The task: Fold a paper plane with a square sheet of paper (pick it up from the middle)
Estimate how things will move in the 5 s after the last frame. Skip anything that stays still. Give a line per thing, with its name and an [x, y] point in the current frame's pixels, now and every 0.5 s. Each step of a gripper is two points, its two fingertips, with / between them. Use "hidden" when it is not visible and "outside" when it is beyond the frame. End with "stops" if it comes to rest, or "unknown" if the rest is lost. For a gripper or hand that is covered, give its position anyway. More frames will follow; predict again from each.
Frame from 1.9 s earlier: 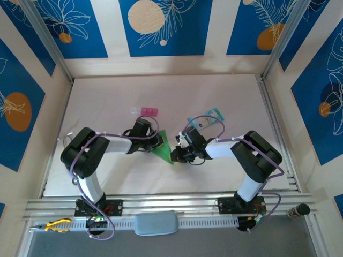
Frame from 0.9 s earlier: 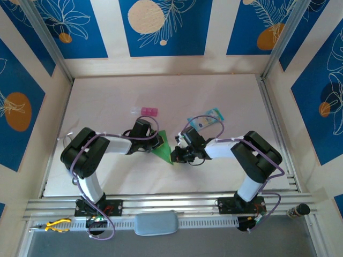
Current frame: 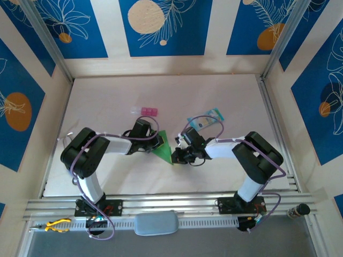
robot's left gripper: [163, 143]/[163, 143] [163, 143]/[163, 143] [163, 143]/[163, 143] [163, 143]/[163, 143] [163, 143]/[163, 143] [163, 143]/[163, 143] [163, 143]/[163, 143] [163, 143]/[163, 143] [163, 143]/[163, 143] [162, 142]/[163, 141] [167, 150]/[167, 150]
robot's right gripper: [172, 161]/[173, 161] [173, 162]/[174, 162] [173, 163]/[174, 163] [175, 160]/[177, 161] [165, 154]/[165, 154] [168, 159]/[168, 159] [173, 164]/[173, 164] [168, 154]/[168, 154] [168, 153]/[168, 153] [170, 154]/[170, 154] [170, 154]/[170, 154]

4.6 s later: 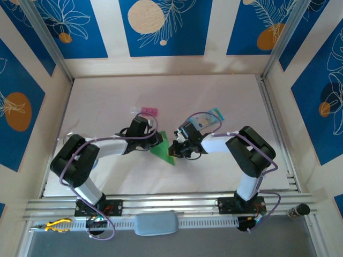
robot's left gripper: [163, 141]/[163, 141] [166, 151]/[167, 151] [164, 149]/[164, 149] [159, 143]/[159, 143] [151, 135]/[151, 134] [149, 129]/[149, 128] [162, 136]/[162, 136] [159, 142]/[159, 142] stops
robot's right gripper: [170, 154]/[170, 154] [170, 154]/[170, 154] [170, 154]/[170, 154] [170, 154]/[170, 154] [170, 154]/[170, 154] [171, 154]/[171, 154] [171, 154]/[171, 154] [171, 155]/[171, 155] [163, 152]/[163, 152] [169, 158]/[169, 158] [174, 159]/[174, 159]

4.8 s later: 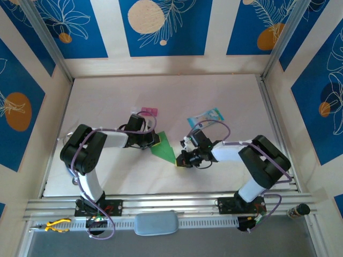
robot's left gripper: [159, 142]/[159, 142] [159, 142]/[159, 142] [154, 139]/[154, 139] [145, 132]/[146, 132] [160, 135]/[161, 135] [160, 144]/[160, 144] stops
robot's right gripper: [177, 165]/[177, 165] [168, 152]/[168, 152] [169, 155]/[169, 155] [169, 156]/[169, 156] [170, 157]/[170, 157] [173, 156]/[176, 157] [178, 162]/[182, 164] [179, 165]/[183, 167] [178, 163]/[181, 165] [177, 161]/[180, 163] [177, 159]/[180, 161]

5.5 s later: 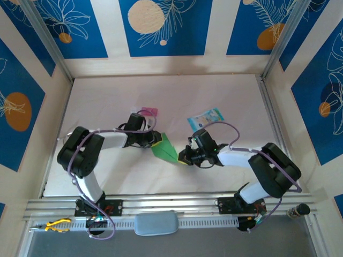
green folded paper: [163, 148] [176, 133] [177, 123] [181, 122] [180, 132] [176, 140] [174, 142] [172, 144] [172, 146] stops
robot's left gripper: [159, 142]/[162, 140] [149, 128]/[154, 126] [136, 130]/[143, 127] [130, 133]/[141, 130] [122, 136]/[137, 130] [120, 135]/[134, 129] [133, 136]/[141, 133] [140, 138]/[146, 136] [151, 140]/[153, 138] [163, 140]/[164, 139] [169, 142]/[170, 141]
robot's right gripper: [179, 159]/[179, 159] [186, 146]/[186, 146] [190, 138]/[190, 138] [195, 137]/[195, 137] [190, 145]/[190, 145] [173, 161]/[177, 156] [178, 147]/[179, 147] [176, 154]/[176, 154] [173, 156]/[173, 156] [171, 151]/[173, 152] [185, 146]/[190, 149]

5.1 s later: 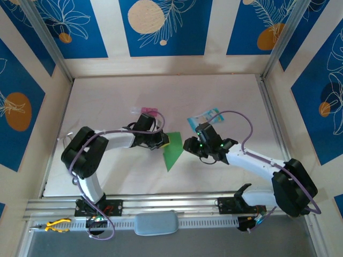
robot's left gripper: [168, 144]/[170, 143] [167, 148]/[167, 148] [167, 150]/[168, 150] [167, 150]/[168, 150] [167, 150]/[168, 150] [168, 150]/[168, 150] [168, 150]/[168, 150] [168, 147]/[170, 146] [167, 149]/[167, 149] stops
robot's right gripper: [186, 146]/[191, 148] [188, 147]/[192, 149] [183, 149]/[187, 152] [182, 148]/[186, 151] [180, 148]/[183, 150] [178, 145]/[182, 147] [179, 146]/[181, 147] [181, 147]/[181, 147] [181, 147]/[181, 147] [178, 146]/[180, 147] [177, 144]/[179, 145]

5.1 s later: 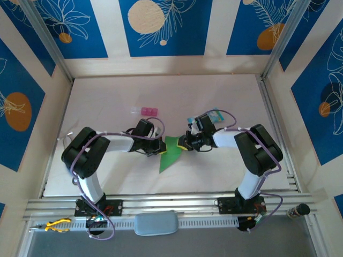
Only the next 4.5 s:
robot's left gripper: [166, 151]/[167, 151] [164, 145]/[169, 144] [165, 160]/[172, 165] [163, 158]/[170, 164] [165, 158]/[168, 162] [166, 159]/[166, 160] [165, 158]/[166, 160] [165, 159]/[166, 160] [166, 159]/[168, 160] [168, 158]/[169, 159]

